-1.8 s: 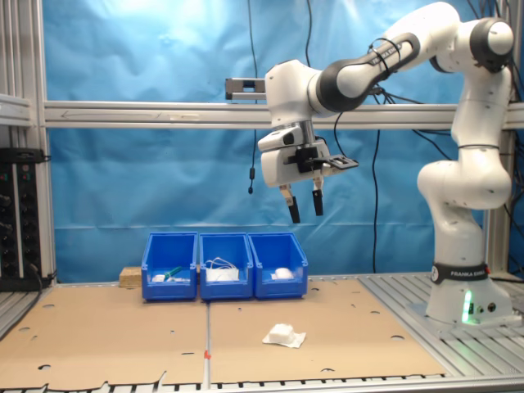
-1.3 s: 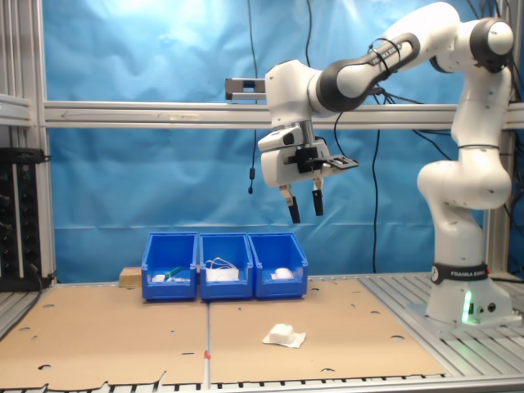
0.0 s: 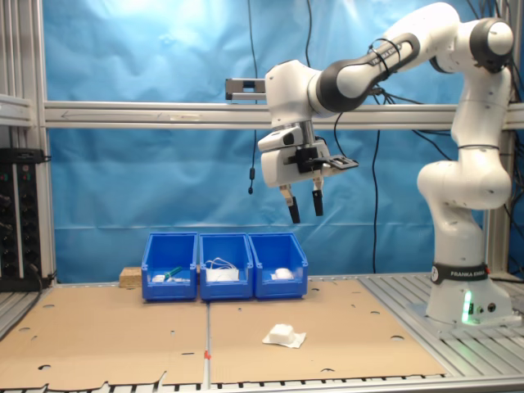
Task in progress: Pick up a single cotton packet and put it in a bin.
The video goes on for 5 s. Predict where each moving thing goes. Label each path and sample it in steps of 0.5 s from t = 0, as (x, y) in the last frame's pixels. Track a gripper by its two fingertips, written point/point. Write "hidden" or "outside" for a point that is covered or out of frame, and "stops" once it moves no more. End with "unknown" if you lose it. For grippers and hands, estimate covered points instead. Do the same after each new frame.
gripper: (297, 223)/(319, 216) (297, 223)/(319, 216) (297, 223)/(319, 216) (297, 223)/(319, 216) (297, 229)/(319, 220) (292, 242)/(312, 232) (282, 259)/(299, 248) (278, 288)/(292, 274) (273, 310)/(287, 295) (274, 328)/(287, 313) (277, 343)/(289, 326)

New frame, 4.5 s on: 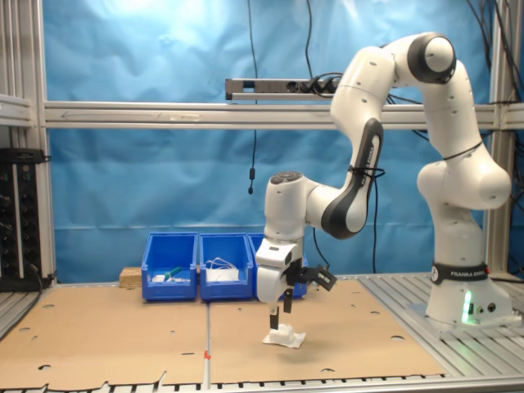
white cotton packet: (284, 336) (284, 336) (284, 336) (284, 336) (284, 336) (284, 336) (284, 336) (284, 336) (283, 335) (283, 335) (278, 318)
gripper: (274, 327)/(286, 311) (277, 342)/(289, 326) (278, 347)/(290, 330) (274, 346)/(286, 330) (274, 346)/(286, 330) (274, 346)/(286, 330) (274, 346)/(286, 330) (274, 346)/(286, 330) (277, 342)/(283, 334) (279, 338)/(280, 336) (274, 327)/(276, 325)

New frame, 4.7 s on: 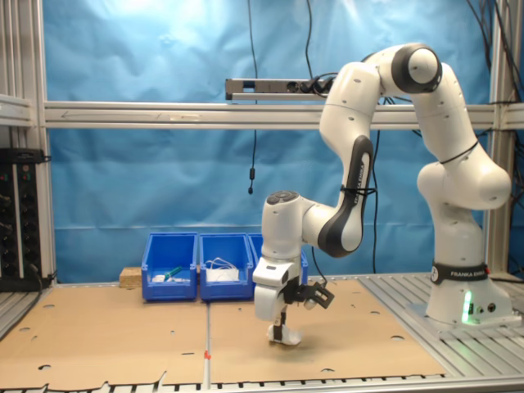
white cotton packet: (283, 335) (274, 304) (270, 259) (268, 231) (270, 226) (272, 221) (273, 224) (274, 226) (274, 226) (274, 226) (274, 236)
gripper: (278, 338)/(280, 336) (269, 308)/(271, 306) (263, 254)/(266, 253) (262, 232)/(265, 231) (264, 221)/(267, 220) (267, 222)/(270, 221) (269, 226)/(272, 225) stops

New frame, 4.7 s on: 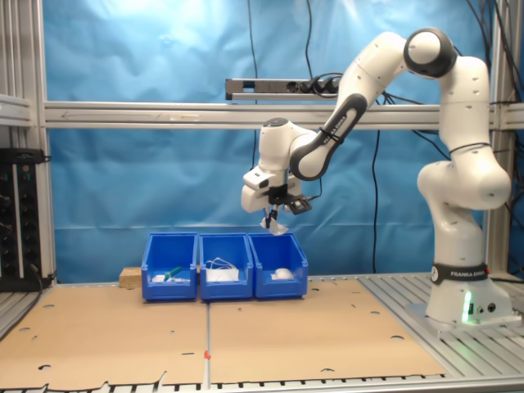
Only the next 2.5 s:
white cotton packet: (274, 226) (274, 243) (274, 260) (274, 278) stops

